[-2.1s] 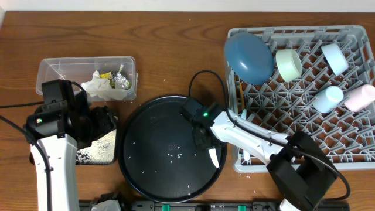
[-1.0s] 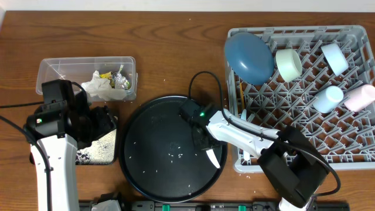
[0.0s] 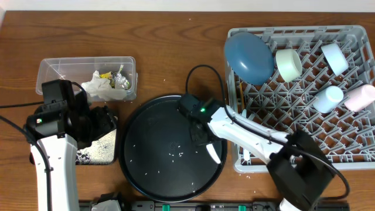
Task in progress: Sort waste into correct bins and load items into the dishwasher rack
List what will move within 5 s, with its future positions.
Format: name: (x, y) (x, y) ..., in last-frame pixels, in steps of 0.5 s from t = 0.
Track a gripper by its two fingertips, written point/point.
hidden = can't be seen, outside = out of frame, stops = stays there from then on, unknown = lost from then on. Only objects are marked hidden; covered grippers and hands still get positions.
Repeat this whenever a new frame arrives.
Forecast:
white plastic knife: (206, 141) (206, 141) (206, 140) (200, 141) (205, 144) (194, 128) (184, 113) (179, 107) stops
robot's right gripper: (206, 139)/(206, 139) (198, 133)/(211, 129) (193, 131)/(206, 126) (197, 129)/(199, 129) (201, 131)/(202, 130) (204, 124)/(205, 123) (236, 104)/(237, 104) (237, 103)/(238, 103) (193, 113)/(204, 100) (190, 120)/(197, 105) (191, 121)/(195, 112)

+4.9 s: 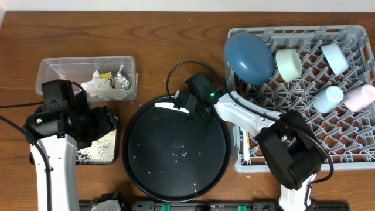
white plastic knife: (179, 109) (179, 112) (186, 118) (192, 124) (196, 127) (196, 127) (196, 127) (196, 127) (197, 127) (199, 127) (201, 128)
robot's right gripper: (190, 122)/(195, 110) (193, 119)/(195, 116) (206, 131)/(207, 129) (209, 136)/(210, 135) (209, 136)/(210, 134) (195, 133)/(202, 126) (196, 133)/(203, 125) (199, 132)/(203, 127) (201, 131)/(203, 129) stops

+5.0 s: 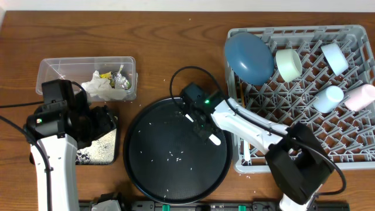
white plastic knife: (201, 128) (192, 123) (185, 132) (185, 132) (185, 131) (185, 130) (187, 129) (187, 126) (184, 120) stops
robot's right gripper: (203, 130)/(203, 130) (203, 121)/(203, 121) (214, 111)/(217, 110) (191, 139)/(198, 127) (188, 143)/(196, 131) (193, 133)/(194, 132) (195, 134)/(195, 133) (195, 132)/(195, 132) (199, 123)/(199, 123) (217, 114)/(217, 114) (214, 115)/(215, 114)

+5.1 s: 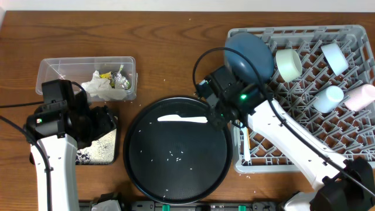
robot's right gripper: (211, 115)/(214, 113) (184, 128)/(192, 112) (193, 137)/(196, 118) (198, 136)/(201, 121) (203, 139)/(206, 126) (200, 134)/(204, 124) (200, 133)/(204, 125) (200, 131)/(203, 125) (200, 131)/(203, 126) (201, 132)/(203, 128) (199, 134)/(202, 130)

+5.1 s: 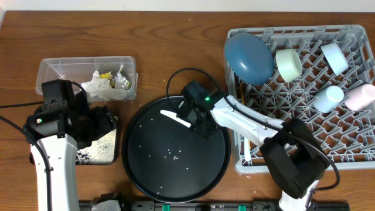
white plastic knife: (183, 122) (193, 110) (210, 94) (229, 102) (243, 137) stops
robot's left gripper: (96, 133)/(115, 121) (96, 133)/(115, 121) (96, 133)/(115, 121) (96, 133)/(115, 121) (96, 133)/(115, 121) (97, 133)/(116, 121) (122, 125)/(151, 122) (115, 130)/(147, 127) (89, 141)/(125, 138) (84, 147)/(121, 145) (84, 147)/(121, 145)
robot's right gripper: (198, 133)/(201, 129) (196, 126)/(199, 123) (213, 110)/(216, 108) (243, 114)/(247, 113) (249, 118)/(252, 117) (242, 108)/(247, 108) (259, 91)/(287, 95) (276, 100)/(305, 106) (286, 118)/(320, 122) (283, 138)/(317, 142) (282, 142)/(316, 147)

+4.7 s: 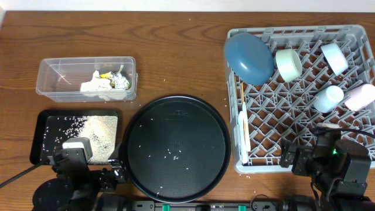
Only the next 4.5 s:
robot's left gripper: (84, 147)/(121, 145) (84, 147)/(121, 145) (84, 147)/(121, 145) (84, 147)/(121, 145) (84, 147)/(121, 145) (84, 147)/(121, 145) (84, 147)/(121, 145) (84, 149)/(118, 142) (92, 121)/(122, 116) (100, 121)/(130, 119)
robot's right gripper: (282, 142)/(315, 146) (283, 145)/(317, 149) (285, 126)/(320, 127) (282, 116)/(316, 115) (277, 120)/(310, 119) stops

